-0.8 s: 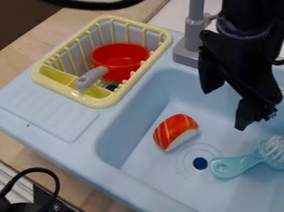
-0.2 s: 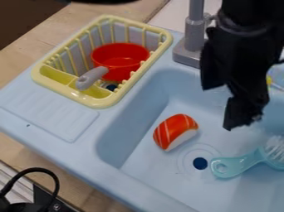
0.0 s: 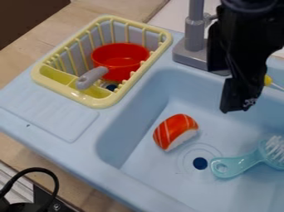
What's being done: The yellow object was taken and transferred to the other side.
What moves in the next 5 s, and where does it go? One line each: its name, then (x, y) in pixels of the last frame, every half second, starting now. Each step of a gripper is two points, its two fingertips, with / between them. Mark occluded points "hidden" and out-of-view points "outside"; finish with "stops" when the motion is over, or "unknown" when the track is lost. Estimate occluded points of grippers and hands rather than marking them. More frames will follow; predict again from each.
toy knife with yellow handle: (261, 77) (261, 77) (261, 77) (261, 77) (261, 77) (262, 78) (260, 76) (251, 71) (239, 68) (202, 76) (165, 85)
black robot gripper: (210, 71)/(224, 110) (230, 72)/(227, 108) (242, 60)/(234, 98) (249, 50)/(239, 90) (248, 58)/(239, 91) (246, 66)/(239, 91) (243, 68)/(238, 83) (233, 66)/(229, 75) (220, 65)/(216, 73) (180, 78)/(182, 87) (141, 91)/(148, 101)

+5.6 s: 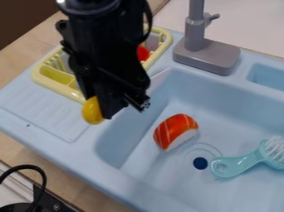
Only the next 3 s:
toy knife with yellow handle: (121, 95) (118, 83) (115, 70) (117, 67) (122, 70) (127, 73) (130, 74)
black robot gripper: (93, 108)/(107, 117) (93, 92)/(107, 100) (92, 77)/(107, 83) (93, 67)/(111, 76) (94, 62)/(118, 75) (94, 57)/(126, 74) (95, 54)/(130, 74)

